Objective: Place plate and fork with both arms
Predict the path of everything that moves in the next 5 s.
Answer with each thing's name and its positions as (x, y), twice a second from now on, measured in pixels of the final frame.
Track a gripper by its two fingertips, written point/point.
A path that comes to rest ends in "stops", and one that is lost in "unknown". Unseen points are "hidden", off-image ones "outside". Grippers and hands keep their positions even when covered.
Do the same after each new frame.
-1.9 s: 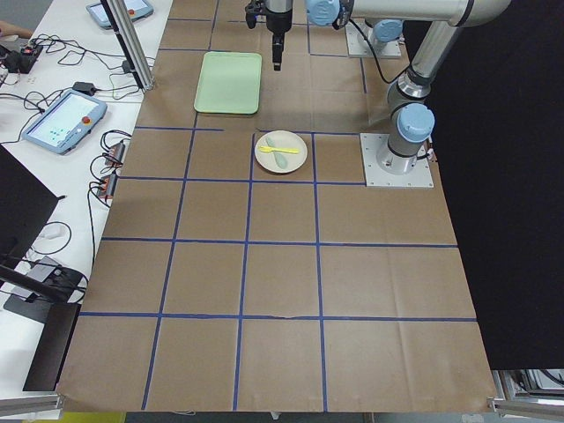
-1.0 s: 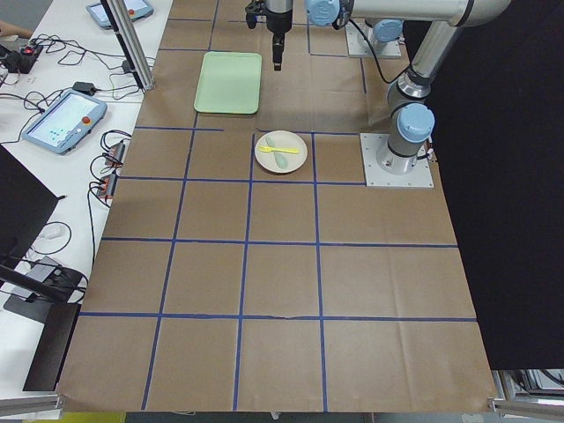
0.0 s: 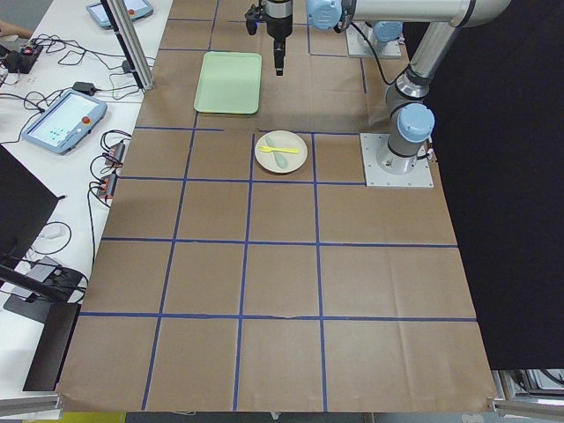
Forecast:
round cream plate: (281, 152) (281, 152) (281, 152) (281, 152) (281, 152) (281, 151) (281, 151) (280, 151) (276, 145) (269, 133) (257, 117)
robot's left gripper: (280, 76)/(280, 58) (280, 88)/(280, 70) (282, 133)/(284, 113) (279, 168)/(281, 147) (273, 178)/(275, 157) (273, 180)/(275, 161) (276, 178)/(277, 164) (278, 174)/(278, 169) (275, 167)/(276, 166) (270, 155)/(270, 154) (258, 136)/(258, 135)

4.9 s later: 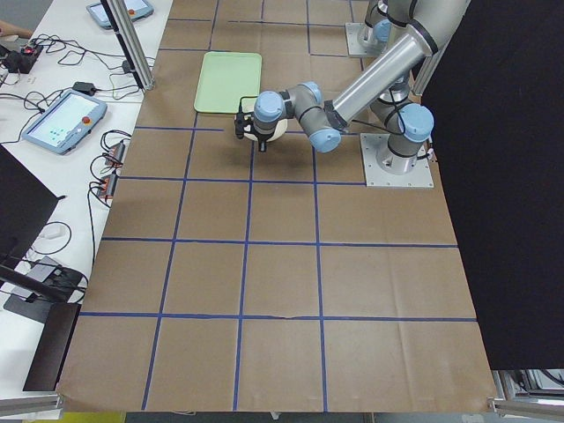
round cream plate: (263, 123) (242, 102) (231, 90) (228, 84) (226, 80) stops
yellow plastic fork: hidden (233, 93) hidden hidden hidden (224, 79) stops
robot's left gripper: (262, 143)/(262, 142) (244, 122)/(244, 121) (225, 103)/(225, 102) (222, 99)/(222, 98) (223, 95)/(223, 94) (224, 97)/(224, 89) (224, 91)/(226, 71) (246, 73)/(249, 55) (286, 59)/(289, 41) (292, 64)/(294, 47) (285, 63)/(287, 45)
robot's right gripper: outside outside outside outside outside outside outside outside outside outside (249, 10)/outside

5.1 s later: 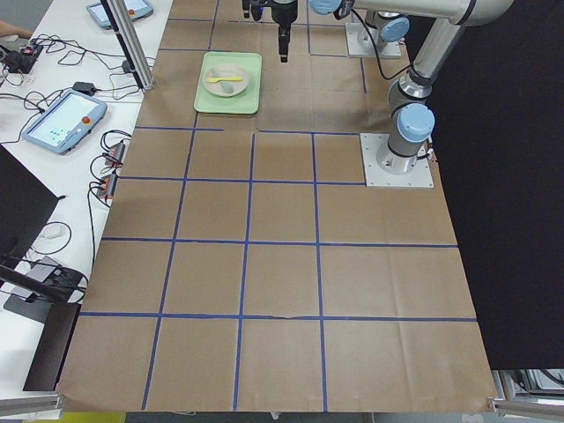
robot's right gripper: (245, 19)/(246, 6) (236, 44)/(236, 31) (230, 60)/(231, 47) (229, 66)/(230, 57) (229, 70)/(230, 64) (229, 77)/(229, 70) (229, 79)/(229, 73) (229, 80)/(230, 74) (229, 81)/(230, 75) (229, 80)/(230, 76) (225, 76)/(226, 73)

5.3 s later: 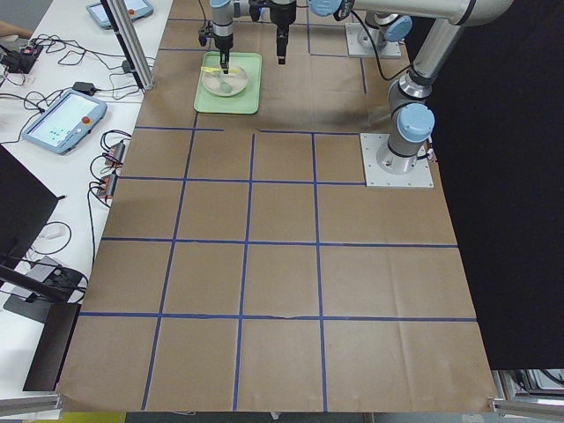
yellow plastic fork: (219, 70) (224, 60) (227, 57) (229, 58) stops
robot's right gripper: (225, 73)/(226, 70) (230, 63)/(230, 60) (237, 53)/(238, 50) (239, 54)/(240, 51) (236, 61)/(237, 58) (233, 59)/(235, 51) (234, 42)/(236, 30) (248, 8)/outside outside outside outside

